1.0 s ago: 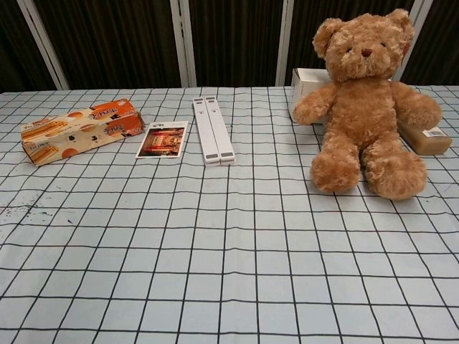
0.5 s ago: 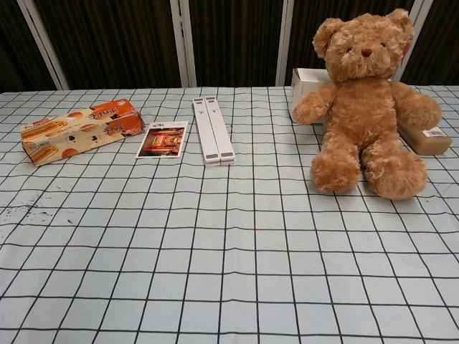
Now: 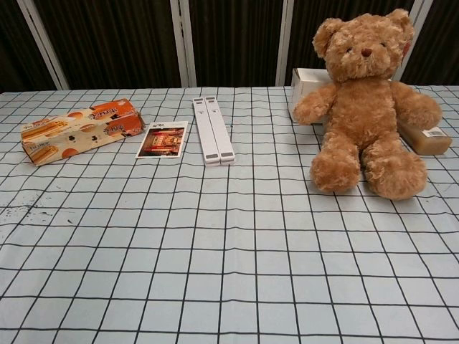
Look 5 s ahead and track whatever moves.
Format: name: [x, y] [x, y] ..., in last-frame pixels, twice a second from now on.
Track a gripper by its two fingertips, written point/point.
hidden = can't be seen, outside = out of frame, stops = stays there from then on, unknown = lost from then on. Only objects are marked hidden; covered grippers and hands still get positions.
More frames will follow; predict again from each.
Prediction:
black gripper with orange tips: outside outside [425, 113]/[432, 90] [414, 112]/[419, 97] [415, 110]/[421, 100] [426, 102]/[430, 96] [421, 109]/[425, 100] [414, 111]/[418, 102] [417, 118]/[421, 108] [418, 119]/[422, 109] [416, 114]/[419, 99]

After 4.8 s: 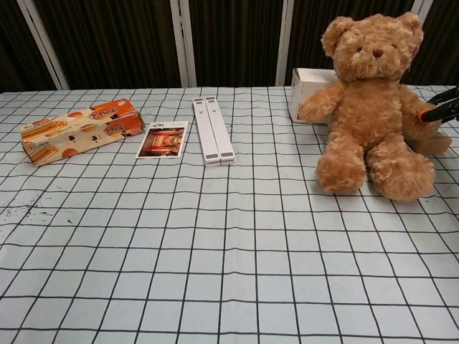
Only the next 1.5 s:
black gripper with orange tips: [418, 116]/[422, 106] [413, 112]/[415, 90] outside outside

